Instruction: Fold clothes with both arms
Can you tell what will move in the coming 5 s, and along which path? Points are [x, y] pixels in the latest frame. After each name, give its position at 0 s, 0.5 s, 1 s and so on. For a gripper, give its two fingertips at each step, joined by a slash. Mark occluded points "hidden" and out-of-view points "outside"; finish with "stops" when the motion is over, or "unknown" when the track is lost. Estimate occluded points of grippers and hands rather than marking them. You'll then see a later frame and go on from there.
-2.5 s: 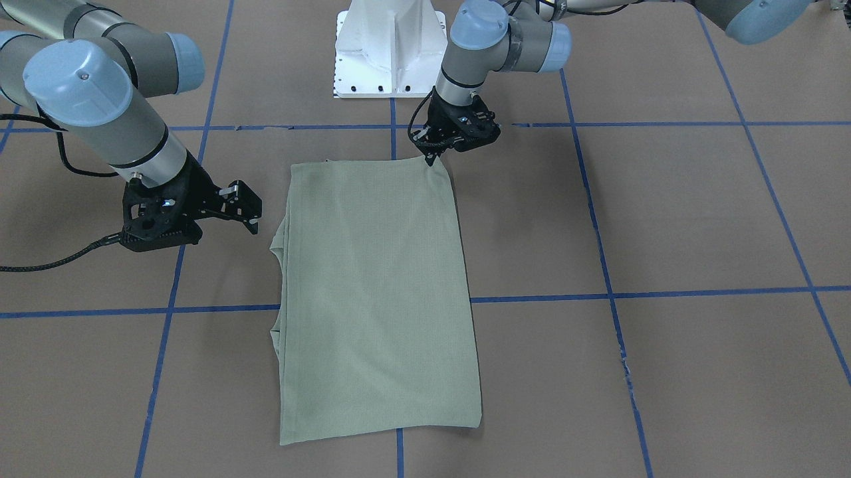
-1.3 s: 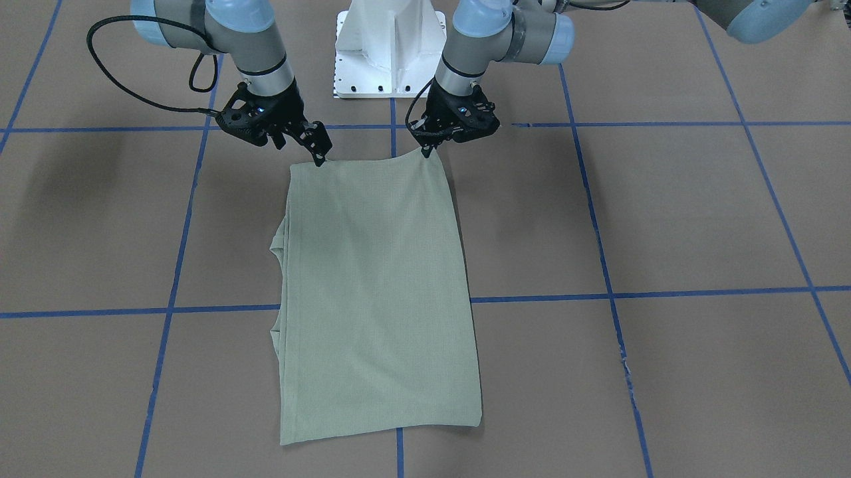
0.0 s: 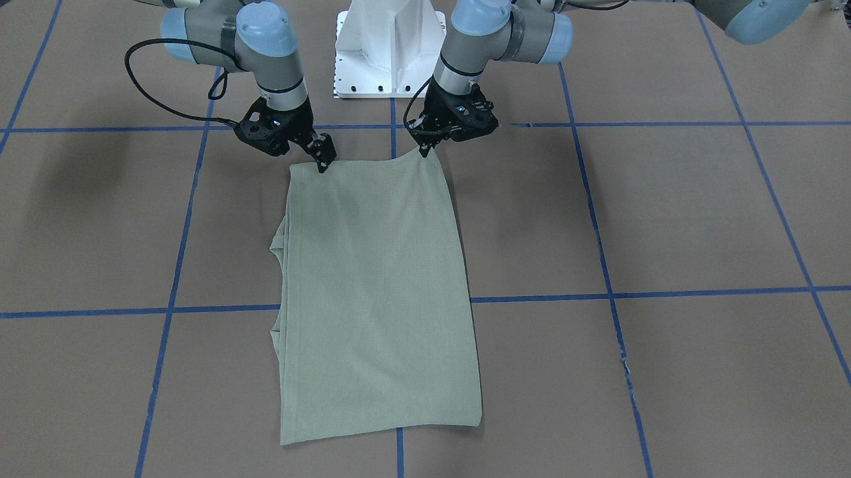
folded sage green shirt: [375, 300] [375, 300] [375, 300] [375, 300] [374, 298] [374, 295] [375, 275] [377, 225] [379, 219] [380, 221] [380, 241]
robot's left gripper: [425, 155]/[423, 155] [425, 155]/[424, 155] [425, 155]/[423, 155] [425, 155]/[423, 155] [425, 155]/[423, 155] [424, 154]/[422, 154] [418, 136]/[417, 136] [416, 83]/[414, 83] [425, 64]/[423, 65] [435, 98]/[433, 99] [439, 157]/[437, 158]
robot's right gripper: [324, 172]/[289, 155] [330, 175]/[296, 158] [332, 178]/[297, 161] [330, 179]/[297, 162] [322, 176]/[309, 170] [318, 173]/[317, 173] [321, 158]/[320, 158] [330, 101]/[328, 101] [332, 85]/[331, 84] [334, 128]/[332, 128] [317, 196]/[315, 195]

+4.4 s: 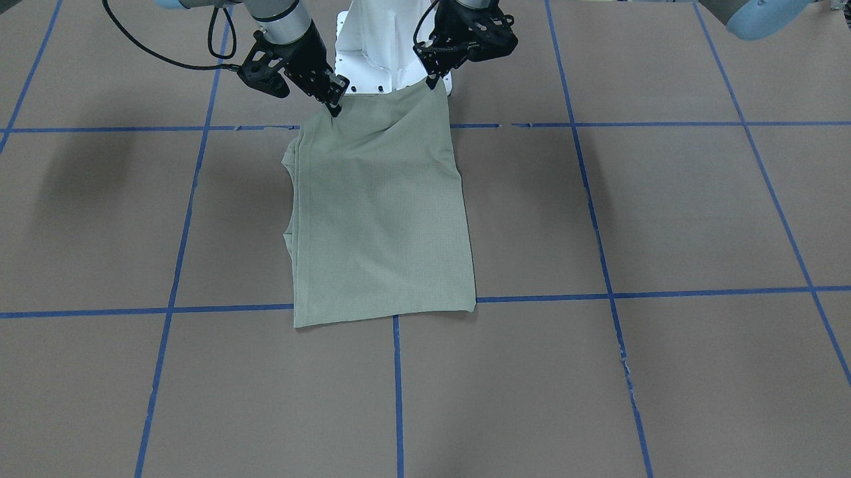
folded sage green shirt: [380, 215] [380, 236] [381, 250] stops
robot's left gripper: [433, 88]/[431, 89] [435, 140]/[433, 141] [446, 193]/[445, 194] [446, 226]/[445, 226] [468, 277]/[458, 282] [526, 314]/[489, 333] [610, 329]/[567, 344] [785, 333]/[729, 336] outside outside outside
robot's right gripper: [337, 115]/[335, 115] [319, 179]/[317, 178] [331, 233]/[330, 232] [326, 261]/[324, 260] [331, 294]/[323, 289] [325, 328]/[293, 306] [262, 349]/[220, 327] [77, 372]/[16, 363] outside outside outside

